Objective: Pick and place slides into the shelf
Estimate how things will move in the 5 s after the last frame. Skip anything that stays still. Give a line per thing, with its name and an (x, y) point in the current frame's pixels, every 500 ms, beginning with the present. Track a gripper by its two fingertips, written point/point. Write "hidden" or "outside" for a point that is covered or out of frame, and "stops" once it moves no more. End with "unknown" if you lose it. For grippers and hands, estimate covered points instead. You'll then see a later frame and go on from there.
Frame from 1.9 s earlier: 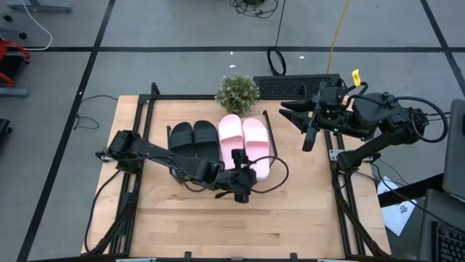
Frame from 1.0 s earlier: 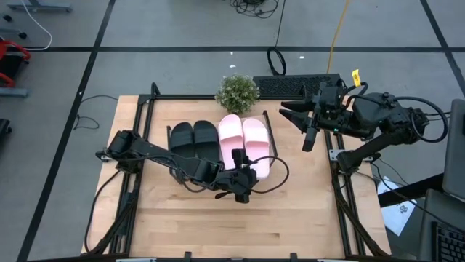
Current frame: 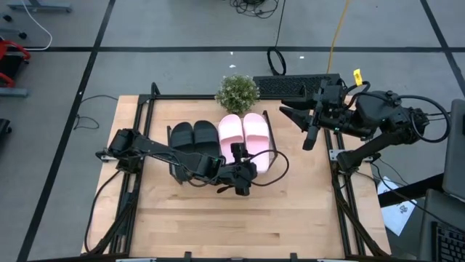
robot's left gripper: (255, 155)/(256, 171) (251, 155)/(254, 174) (192, 168)/(199, 183) (167, 198)/(174, 208) (155, 203)/(164, 209) (146, 199)/(156, 203) (127, 213)/(137, 218) stops
robot's right gripper: (282, 106)/(283, 101) (284, 106)/(286, 101) (296, 120)/(299, 116) (303, 138)/(306, 135) (286, 144)/(289, 142) (283, 139)/(285, 138) (278, 139)/(280, 138) (273, 147)/(275, 146) (268, 152)/(270, 151) (267, 160)/(269, 158) (268, 168)/(269, 167)

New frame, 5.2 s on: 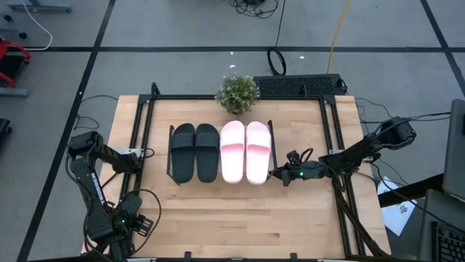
robot's left gripper: (128, 213)/(138, 217) (128, 212)/(138, 217) (132, 208)/(141, 214) (138, 203)/(143, 213) (145, 181)/(144, 193) (149, 144)/(146, 155) (159, 142)/(157, 151) (160, 155)/(158, 164) (159, 166)/(155, 176) (148, 196)/(138, 206) (153, 200)/(143, 210)
robot's right gripper: (268, 172)/(270, 171) (271, 177)/(273, 175) (274, 180)/(275, 179) (288, 156)/(288, 156) (359, 129)/(359, 129) (339, 122)/(339, 122) (323, 127)/(323, 127) (322, 153)/(322, 153) (330, 151)/(330, 151) (339, 145)/(339, 145) (339, 156)/(339, 155)

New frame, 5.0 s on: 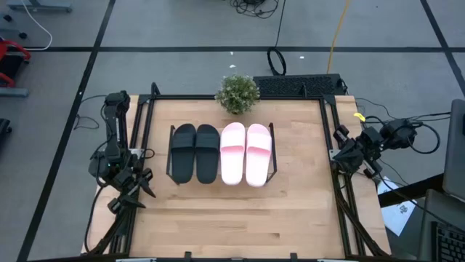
robot's left gripper: (153, 200)/(143, 210) (165, 194)/(157, 204) (161, 202)/(150, 211) (166, 202)/(157, 211) stops
robot's right gripper: (339, 156)/(339, 155) (334, 158)/(334, 158) (335, 161)/(335, 161) (323, 171)/(323, 170) (307, 179)/(307, 179) stops

